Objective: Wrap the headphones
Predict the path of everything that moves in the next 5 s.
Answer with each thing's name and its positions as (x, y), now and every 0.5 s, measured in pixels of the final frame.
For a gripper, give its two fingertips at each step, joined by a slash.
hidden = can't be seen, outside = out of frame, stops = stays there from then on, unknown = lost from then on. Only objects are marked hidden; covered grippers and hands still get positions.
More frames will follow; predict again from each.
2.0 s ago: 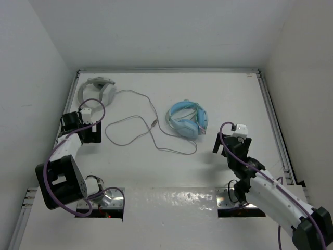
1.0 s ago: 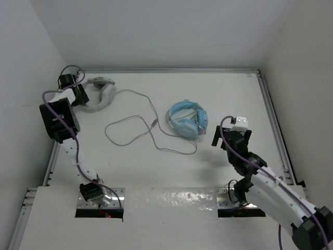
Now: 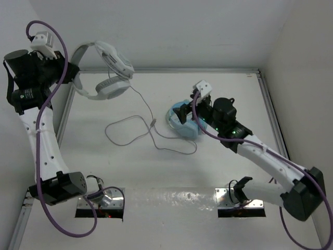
white headphones: (104, 71) (104, 72) (106, 70) (98, 62) (116, 89) (125, 103) (131, 91) (128, 62) (117, 38) (106, 55) (122, 103)
grey headphone cable: (147, 127) (146, 128) (147, 128) (128, 123) (138, 129) (140, 115) (138, 110) (133, 99) (127, 93) (113, 108) (133, 124)
robot's left gripper: (77, 68)/(78, 68) (75, 66)/(76, 66) (77, 65)/(78, 65) (75, 67)/(75, 67) (95, 89)/(95, 89) (108, 89)/(109, 89) (109, 75)/(110, 75) (105, 42)/(106, 43) (82, 29)/(83, 29) (80, 55)/(81, 54) (102, 91)/(103, 91)
robot's right gripper: (174, 108)/(190, 96) (140, 112)/(150, 100) (138, 110)/(139, 109) (126, 155)/(126, 155) (130, 126)/(130, 126) (153, 57)/(153, 57) (147, 84)/(149, 83) (125, 109)/(132, 103) (142, 126)/(142, 126) (111, 158)/(111, 158) (125, 105)/(125, 105)

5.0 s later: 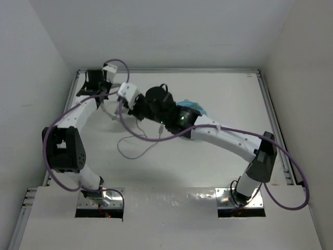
white headphones: (122, 103) (133, 104) (132, 96) (129, 73) (126, 56) (119, 48) (105, 53) (101, 73) (121, 101) (134, 99) (131, 82)
grey headphone cable: (133, 124) (147, 112) (145, 109) (138, 100) (135, 90) (130, 86) (118, 97) (118, 104) (137, 107) (142, 100) (134, 86)
robot's left gripper: (102, 91)/(103, 91) (111, 91)/(112, 91) (111, 74)/(113, 75) (103, 46)/(105, 46) (97, 36)/(100, 37) (91, 33)/(93, 32) (72, 42)/(74, 41) (72, 64)/(74, 63) (110, 94)/(111, 95) (117, 88)/(118, 89) (113, 58)/(115, 58)
robot's right gripper: (125, 105)/(125, 105) (160, 64)/(160, 64) (145, 87)/(147, 85) (133, 108)/(141, 99) (131, 110)/(141, 102) (125, 105)/(125, 105) (118, 142)/(118, 142) (118, 142)/(118, 142) (149, 77)/(149, 77) (147, 88)/(153, 83) (144, 106)/(150, 101)

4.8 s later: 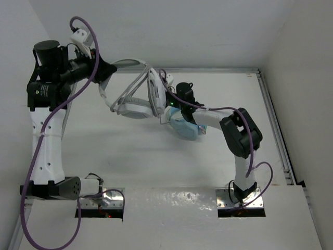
white headphones: (135, 91) (123, 63) (114, 47) (122, 52) (126, 57) (125, 57) (126, 56) (130, 60) (131, 93) (136, 115) (144, 111)
grey headphone cable: (138, 94) (124, 70) (112, 52) (120, 54) (124, 59) (124, 61) (125, 62) (127, 66) (129, 93) (136, 110) (144, 107)
robot's left gripper: (115, 67)/(117, 68) (95, 42)/(97, 42) (85, 33)/(86, 33) (88, 33)/(90, 33) (98, 39)/(100, 39) (96, 37)/(98, 37) (97, 38)/(99, 38) (103, 48)/(104, 48) (103, 84)/(104, 85) (119, 100)/(120, 101) (126, 98)/(127, 99)
robot's right gripper: (145, 104)/(152, 98) (145, 113)/(152, 109) (147, 126)/(150, 124) (131, 105)/(143, 97) (136, 103)/(146, 97) (132, 116)/(144, 107) (132, 106)/(137, 103) (129, 136)/(129, 136) (121, 140)/(121, 140) (147, 86)/(147, 86) (156, 90)/(156, 90)

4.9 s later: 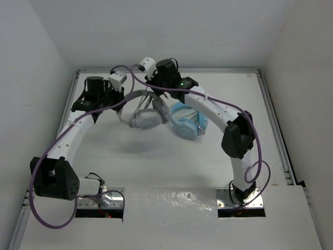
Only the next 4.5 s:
white headphones: (145, 110) (143, 113) (136, 109) (122, 96) (116, 89) (106, 88) (100, 87) stops
grey headphone cable: (144, 106) (143, 110) (135, 108) (121, 95) (115, 88) (106, 87) (99, 86) stops
robot's left gripper: (126, 102)/(127, 103) (130, 103)/(131, 103) (123, 97)/(124, 98) (101, 88)/(102, 88) (96, 83)/(97, 83) (86, 86)/(87, 86) (75, 89)/(90, 85) (65, 88)/(85, 86) (83, 121)/(101, 121) (82, 120)/(99, 120)
robot's right gripper: (153, 86)/(153, 86) (162, 102)/(170, 95) (168, 112)/(180, 102) (170, 117)/(182, 106) (174, 118)/(186, 108) (176, 120)/(188, 110) (176, 120)/(189, 110) (199, 113)/(218, 111) (216, 132)/(235, 133) (218, 131)/(237, 133)

